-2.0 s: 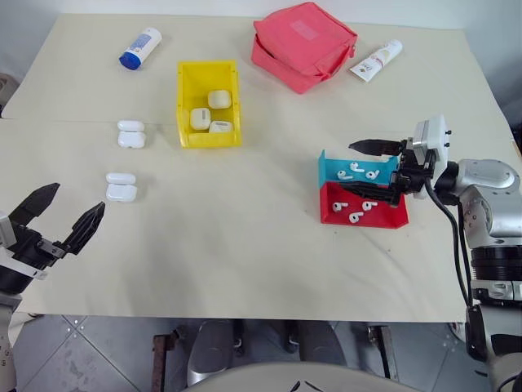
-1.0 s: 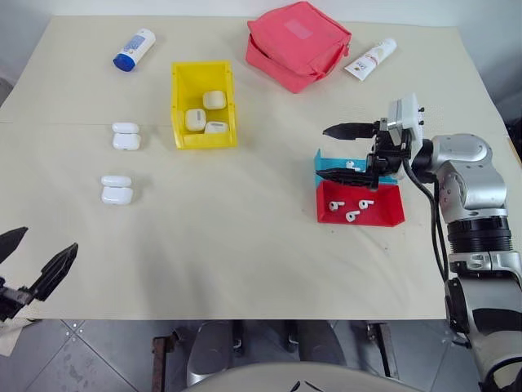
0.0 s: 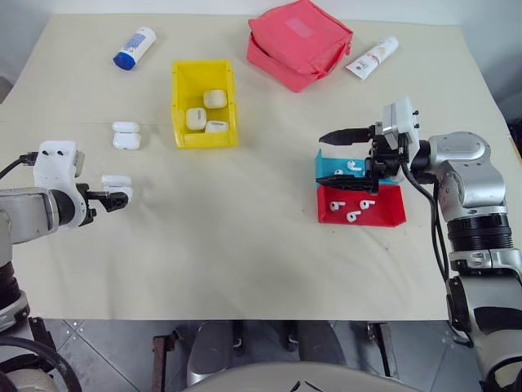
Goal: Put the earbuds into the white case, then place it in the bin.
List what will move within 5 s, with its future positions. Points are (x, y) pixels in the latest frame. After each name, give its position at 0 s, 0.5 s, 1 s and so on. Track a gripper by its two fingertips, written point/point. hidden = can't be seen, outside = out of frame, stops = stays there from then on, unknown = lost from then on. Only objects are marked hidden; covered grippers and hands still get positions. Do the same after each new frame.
white earbud charging case: (117, 189) (114, 190) (112, 191) (108, 189) (99, 180) (100, 177) (96, 180) (103, 201) (89, 231) (83, 234) (74, 232)
left gripper: (122, 198)/(128, 198) (123, 198)/(132, 197) (122, 198)/(133, 196) (120, 199)/(126, 200) (111, 216)/(117, 214) (88, 211)/(97, 209) (86, 172)/(93, 167) (108, 189)/(115, 186) (98, 217)/(105, 215) (75, 238)/(81, 235) (59, 262)/(66, 260)
right gripper: (318, 140)/(315, 180) (320, 142)/(316, 182) (321, 143)/(317, 183) (320, 145)/(316, 184) (321, 144)/(317, 183) (325, 143)/(319, 183) (328, 146)/(323, 186) (333, 145)/(328, 185) (329, 144)/(324, 185) (325, 144)/(320, 183) (323, 142)/(319, 182)

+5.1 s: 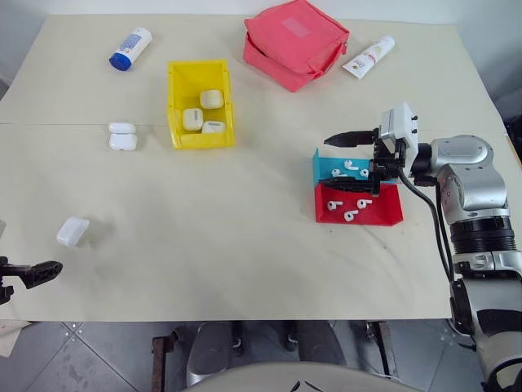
white earbud charging case: (73, 232) (71, 234) (70, 235) (72, 230) (76, 223) (76, 208) (76, 199) (77, 199) (77, 198) (77, 198) (106, 189)
left gripper: (56, 267)/(63, 265) (67, 261)/(74, 260) (78, 255)/(87, 254) (96, 255)/(108, 256) (106, 249)/(118, 250) (121, 226)/(133, 227) (116, 212)/(127, 213) (91, 212)/(101, 215) (82, 208)/(93, 212) (83, 206)/(96, 212) (113, 193)/(126, 204)

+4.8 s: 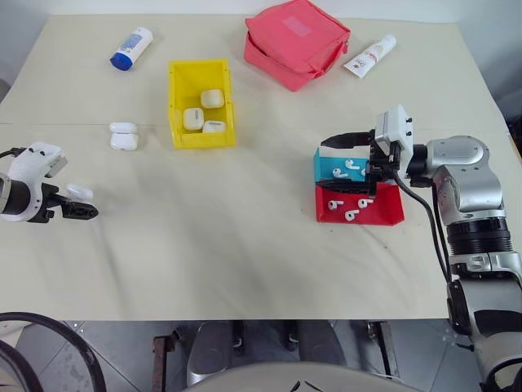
white earbud charging case: (77, 198) (148, 175) (219, 151) (282, 164) (296, 195) (299, 212) (299, 216) stops
white earbud: (352, 215) (354, 216) (357, 217) (359, 217) (361, 218) (362, 218) (362, 218) (362, 218) (359, 218) (358, 216) (357, 214)
white earbud: (339, 174) (343, 175) (346, 175) (349, 176) (350, 176) (351, 176) (352, 176) (351, 176) (348, 175) stops
left gripper: (86, 206)/(99, 212) (153, 174)/(168, 191) (221, 143)/(237, 170) (282, 150)/(296, 185) (296, 180)/(308, 215) (299, 197)/(312, 233) stops
right gripper: (320, 144)/(316, 184) (332, 151)/(326, 192) (344, 159)/(336, 199) (368, 173)/(360, 215) (384, 197)/(379, 233) (375, 204)/(376, 234) (366, 208)/(368, 229) (361, 209)/(362, 228) (358, 209)/(359, 227) (357, 210)/(357, 223) (356, 212)/(355, 220)

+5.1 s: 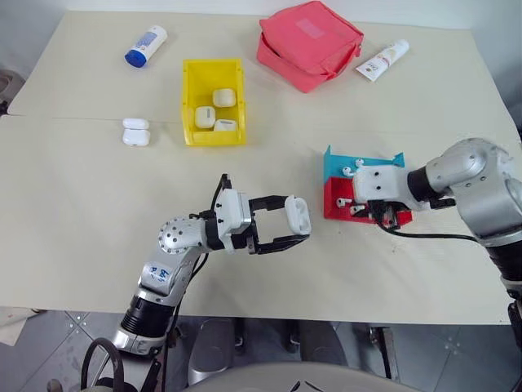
white earbud charging case: (297, 216) (293, 211) (285, 205) (282, 205) (281, 201) (281, 197) (275, 193) (275, 190) (267, 179) (266, 174) (273, 176)
white earbud: (356, 210) (343, 178) (301, 190) (286, 191) (286, 190) (287, 189) (282, 185) (280, 181) (272, 171) (270, 166) (276, 166)
left gripper: (297, 200)/(310, 236) (293, 197)/(305, 233) (286, 189)/(299, 228) (283, 188)/(295, 230) (282, 185)/(294, 225) (282, 182)/(293, 220) (277, 178)/(288, 216) (276, 176)/(287, 212) (267, 166)/(280, 200) (266, 162)/(280, 195) (272, 162)/(288, 196)
right gripper: (354, 208)/(352, 216) (338, 171)/(334, 186) (297, 181)/(293, 197) (282, 182)/(277, 197) (283, 181)/(279, 200) (284, 179)/(280, 202) (284, 178)/(281, 200) (294, 164)/(289, 185) (401, 190)/(391, 206) (437, 192)/(423, 204) (385, 166)/(380, 171)

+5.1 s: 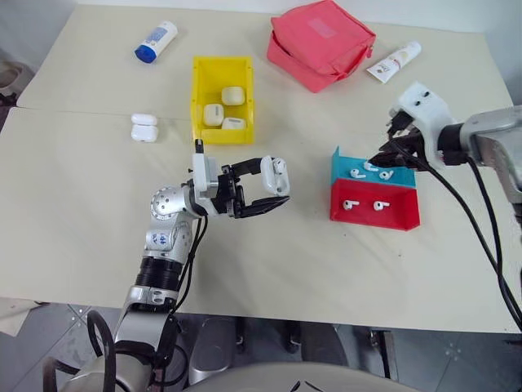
white earbud charging case: (275, 176) (275, 172) (277, 171) (275, 172) (272, 174) (268, 175) (272, 169) (277, 164) (277, 166) (276, 165) (270, 172)
white earbud: (278, 167) (278, 163) (279, 162) (278, 163) (274, 165) (271, 166) (275, 160) (281, 154) (282, 156) (281, 156) (276, 164)
white earbud: (357, 174) (357, 173) (353, 173) (350, 174) (347, 164) (344, 143) (310, 137) (279, 157) (276, 166) (280, 170) (275, 179)
left gripper: (273, 163)/(290, 197) (273, 158)/(291, 192) (274, 158)/(293, 192) (273, 159)/(291, 192) (270, 161)/(287, 194) (266, 162)/(284, 195) (270, 156)/(285, 191) (276, 150)/(289, 188) (277, 152)/(291, 191) (275, 153)/(290, 190) (271, 161)/(285, 196)
right gripper: (371, 158)/(368, 162) (361, 166)/(358, 170) (355, 169)/(351, 174) (348, 173)/(345, 177) (345, 161)/(342, 168) (342, 137)/(338, 148) (307, 131)/(303, 143) (278, 151)/(274, 162) (275, 160)/(270, 172) (280, 162)/(276, 175) (275, 170)/(271, 184)

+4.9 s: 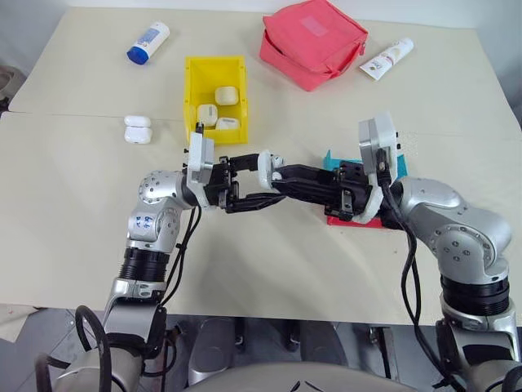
white earbud charging case: (271, 171) (268, 176) (267, 177) (265, 174) (263, 171) (262, 175) (268, 178) (275, 165) (262, 152) (245, 130) (220, 109)
white earbud: (277, 163) (273, 167) (272, 167) (271, 165) (269, 163) (266, 168) (266, 174) hidden hidden hidden hidden
white earbud: (276, 177) (272, 182) (271, 183) (271, 181) (270, 179) (268, 184) (267, 191) hidden hidden hidden hidden
left gripper: (272, 160)/(286, 195) (268, 164)/(283, 199) (267, 164)/(282, 200) (265, 161)/(280, 197) (263, 159)/(276, 195) (261, 163)/(273, 199) (269, 163)/(278, 201) (276, 151)/(282, 188) (262, 138)/(271, 173) (242, 115)/(256, 147) (210, 82)/(235, 107)
right gripper: (276, 169)/(272, 183) (272, 174)/(268, 188) (271, 174)/(267, 189) (270, 172)/(267, 188) (271, 171)/(267, 190) (277, 166)/(272, 185) (272, 164)/(268, 177) (268, 168)/(265, 176) (311, 159)/(304, 173) (346, 152)/(333, 178) (355, 146)/(336, 179)

